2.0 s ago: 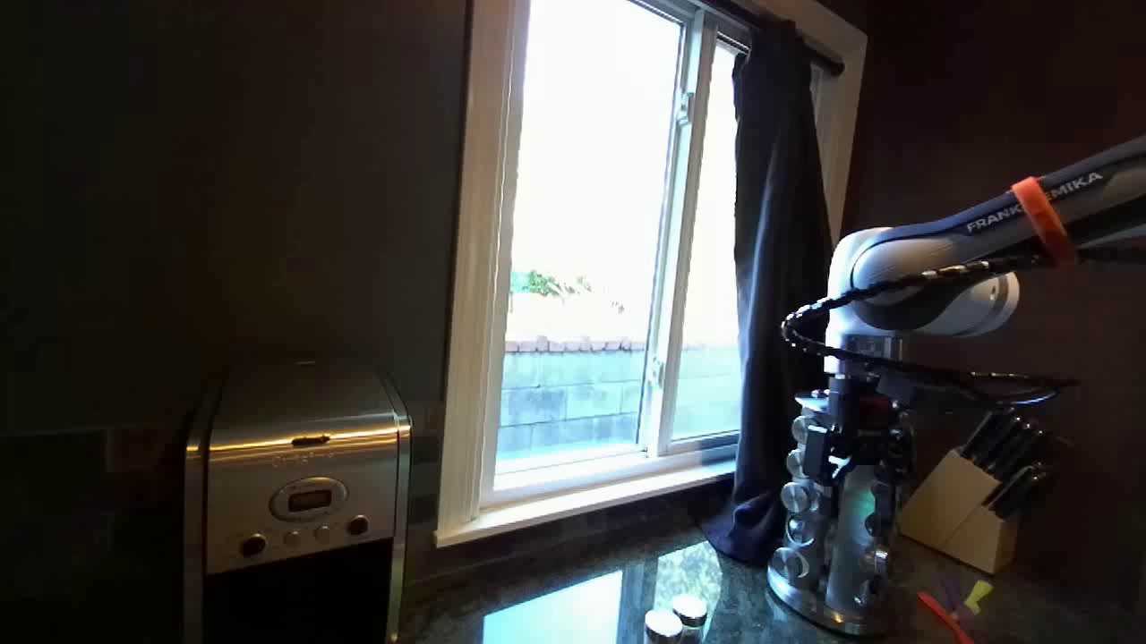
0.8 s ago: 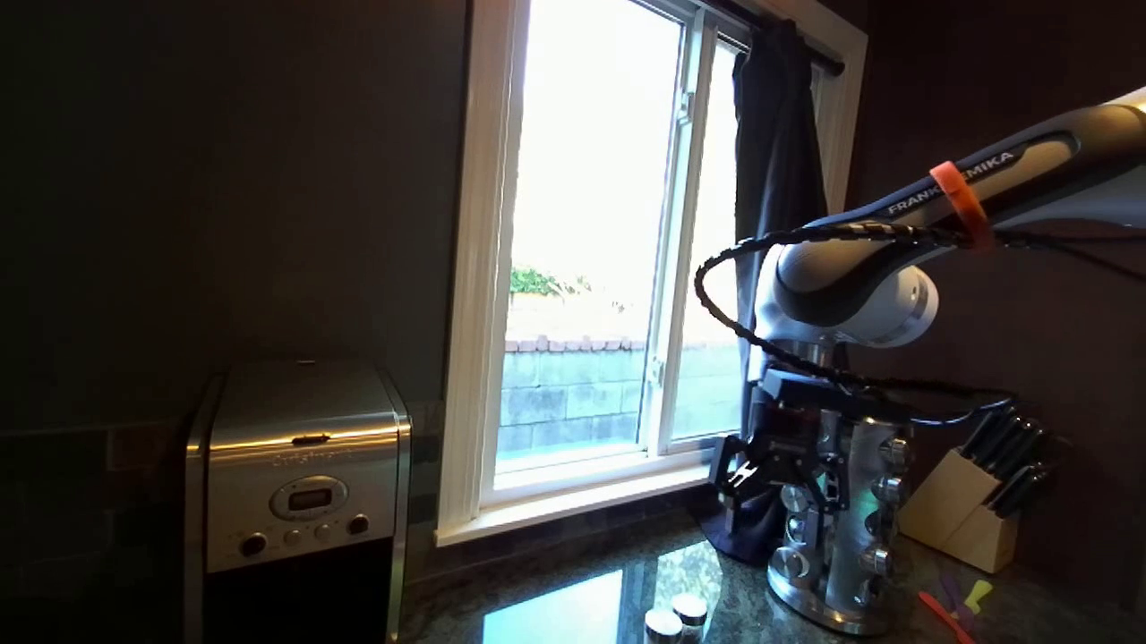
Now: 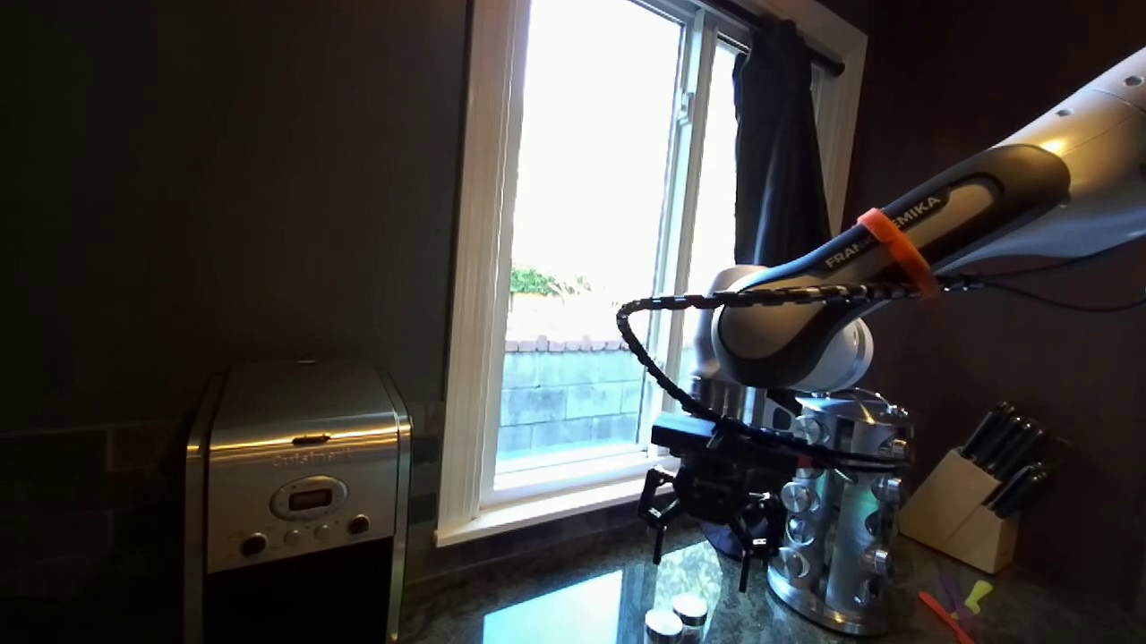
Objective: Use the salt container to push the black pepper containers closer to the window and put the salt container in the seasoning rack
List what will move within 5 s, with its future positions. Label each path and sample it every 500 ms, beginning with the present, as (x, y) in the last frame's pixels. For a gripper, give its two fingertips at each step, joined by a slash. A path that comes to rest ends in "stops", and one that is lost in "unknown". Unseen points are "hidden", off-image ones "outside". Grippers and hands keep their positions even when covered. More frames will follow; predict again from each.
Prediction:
white salt jar with silver lid: (663, 635) (663, 635) (663, 635) (663, 635) (663, 635) (663, 635) (664, 635) (679, 635) (716, 637) (754, 638) (762, 639)
gripper: (741, 589)/(663, 566) (739, 620)/(664, 593) (714, 638)/(652, 600) outside/(655, 603) (698, 642)/(653, 608) outside/(653, 617) (683, 642)/(655, 621) outside/(666, 635) outside outside outside/(761, 631)

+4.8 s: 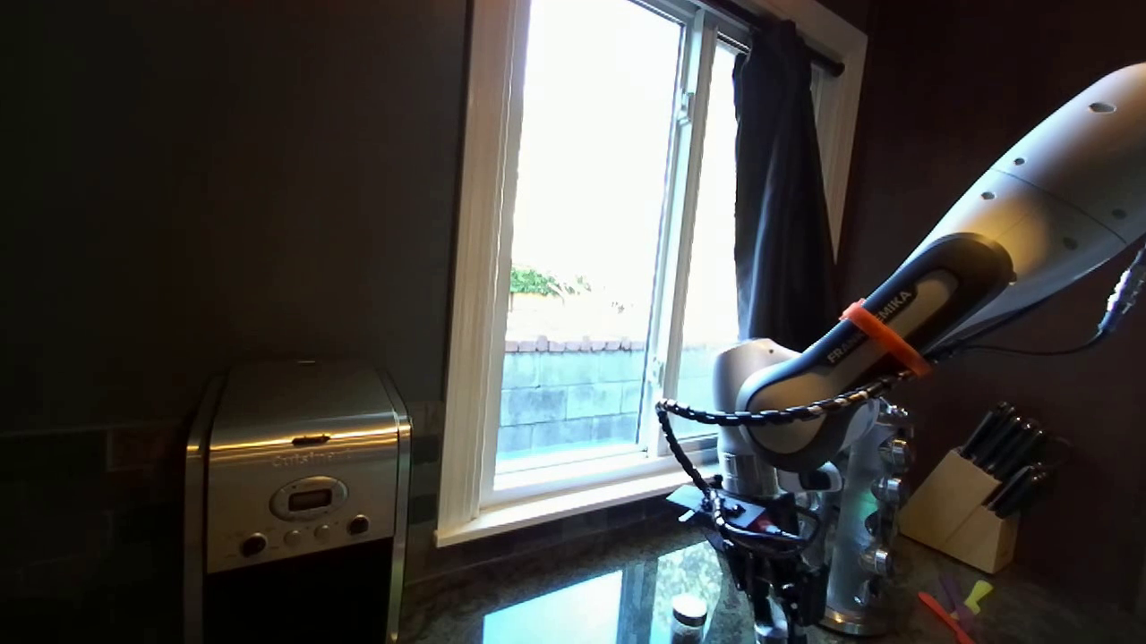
white salt jar with silver lid: (770, 639) (751, 638) (738, 633) (719, 630) (695, 626) (663, 614) (618, 604) (590, 604) (591, 605) hidden hidden
black pepper jar with silver lid: (689, 624) (689, 624) (689, 624) (683, 623) (663, 619) (630, 614) (587, 609) (556, 609) stops
gripper: outside/(769, 634) outside/(754, 635) outside/(743, 624) (737, 642)/(728, 618) (709, 636)/(704, 610) (681, 626)/(680, 600) (630, 609)/(630, 585) (585, 599)/(587, 575) (629, 607)/(627, 584) outside/(642, 633) outside

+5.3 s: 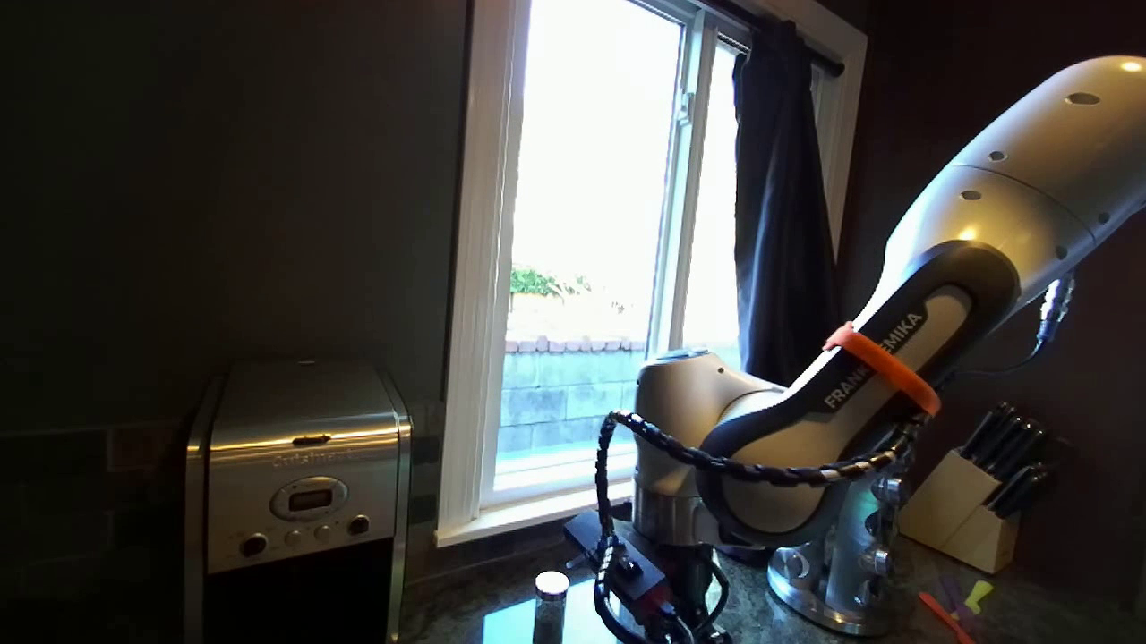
white salt jar with silver lid: hidden hidden hidden hidden hidden hidden (657, 594) (726, 551) (749, 557) (747, 580) (754, 590)
black pepper jar with silver lid: hidden hidden hidden (548, 642) (514, 640) (496, 639) stops
gripper: outside outside outside outside outside/(551, 635) outside/(563, 634) (675, 581)/(651, 563) (740, 530)/(711, 518) (748, 532)/(717, 521) (760, 571)/(731, 556) (761, 580)/(732, 565)

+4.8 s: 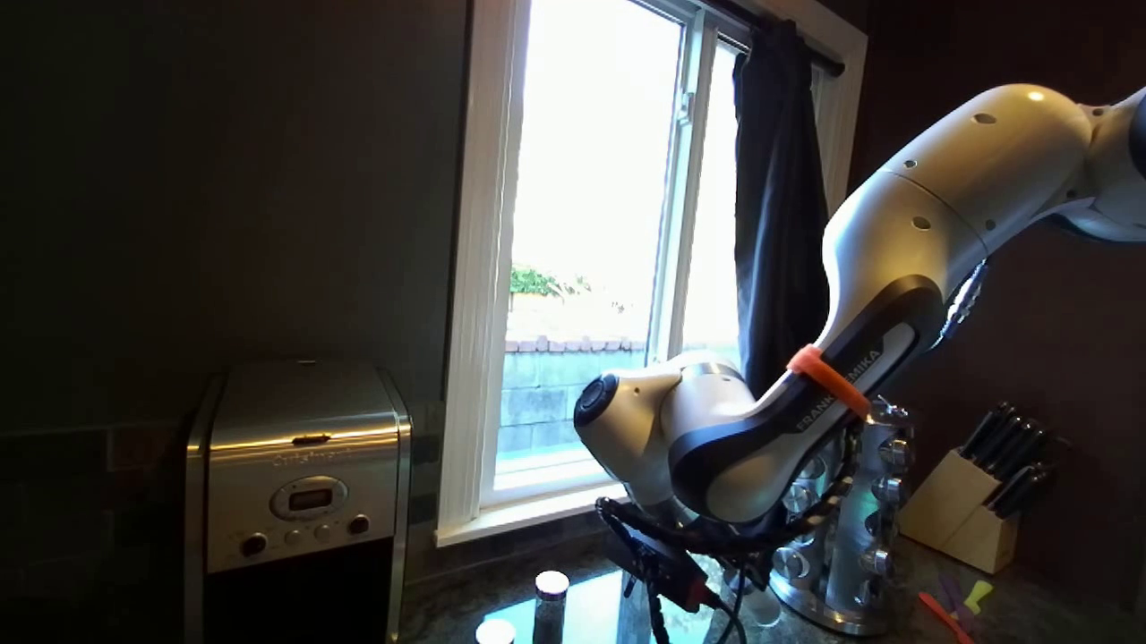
white salt jar with silver lid: (750, 594) (761, 585) (792, 548) (788, 542) (786, 565) (788, 560) (788, 558) (788, 557) (788, 553) (790, 549) (795, 546)
gripper: (762, 580)/(733, 565) (765, 577)/(736, 562) (800, 535)/(772, 521) (777, 530)/(750, 514) (773, 541)/(747, 526) (768, 535)/(742, 520) (768, 535)/(742, 520) (769, 536)/(743, 521) (781, 541)/(756, 526) (781, 537)/(757, 523) (780, 531)/(756, 517)

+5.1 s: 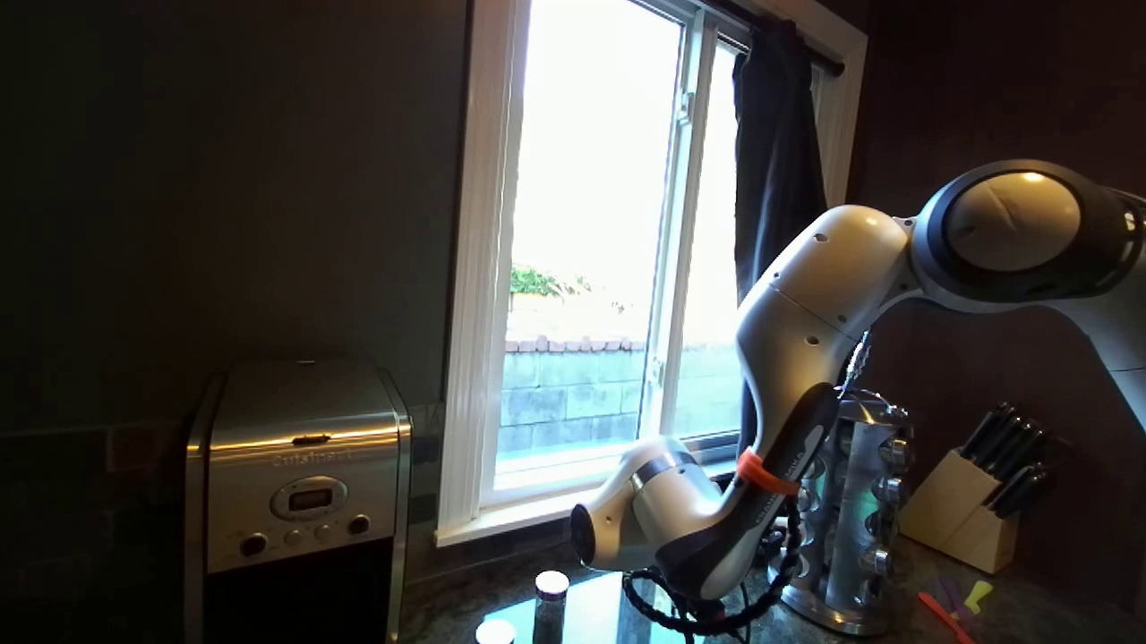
gripper: (781, 531)/(756, 517) (783, 531)/(759, 517) (781, 529)/(757, 515) (779, 527)/(754, 514) (785, 528)/(761, 515) (789, 532)/(765, 519) (792, 533)/(768, 520) (800, 532)/(776, 519) (806, 531)/(782, 517) (808, 530)/(785, 517) (827, 551)/(784, 527)

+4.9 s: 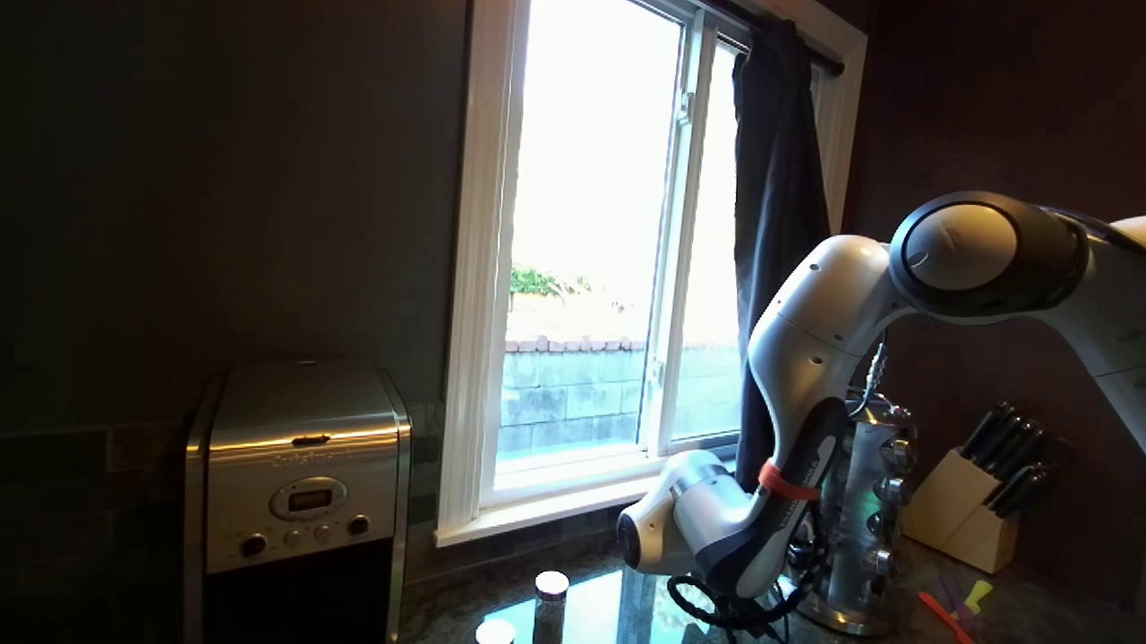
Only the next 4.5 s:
gripper: (824, 545)/(787, 525) (822, 553)/(777, 528) (809, 547)/(763, 522) (799, 534)/(777, 522) (796, 533)/(796, 533) (796, 533)/(796, 533) (786, 529)/(786, 529) (783, 541)/(758, 524) (815, 533)/(767, 495) (787, 531)/(742, 489)

